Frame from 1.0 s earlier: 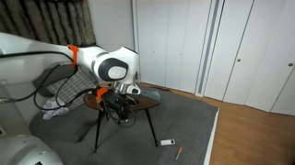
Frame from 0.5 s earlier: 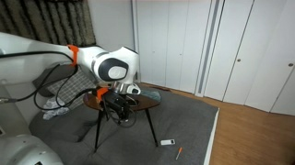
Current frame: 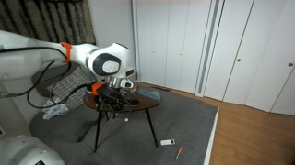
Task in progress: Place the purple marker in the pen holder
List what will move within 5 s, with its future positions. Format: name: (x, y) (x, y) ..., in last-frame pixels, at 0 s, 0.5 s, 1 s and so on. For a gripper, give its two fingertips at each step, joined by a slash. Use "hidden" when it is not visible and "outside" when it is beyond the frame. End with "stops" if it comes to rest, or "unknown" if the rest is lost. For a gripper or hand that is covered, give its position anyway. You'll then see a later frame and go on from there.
gripper: (115, 118)/(100, 112) (92, 100)/(76, 99) (85, 94)/(69, 94) (86, 92)/(70, 93) (80, 91)/(66, 93) (81, 90)/(69, 92) (84, 91)/(72, 93) (88, 91)/(77, 93) (89, 91)/(78, 93) (89, 92)/(83, 94) (88, 92)/(85, 92)

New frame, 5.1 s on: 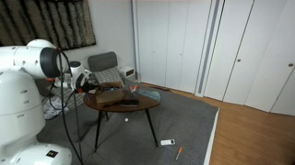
purple marker: (88, 97) (91, 86) (99, 83) (107, 80) (117, 79) (127, 82) (131, 86) (131, 89) stops
gripper: (88, 92)/(85, 92) (91, 82)/(89, 83) (97, 73)/(94, 74) (99, 75)/(96, 75) (120, 75)/(118, 75) (130, 76)/(128, 76) (133, 80)/(131, 80) (134, 83)/(132, 83) (135, 82)/(129, 83) (126, 76)/(117, 76) (111, 75)/(100, 74)

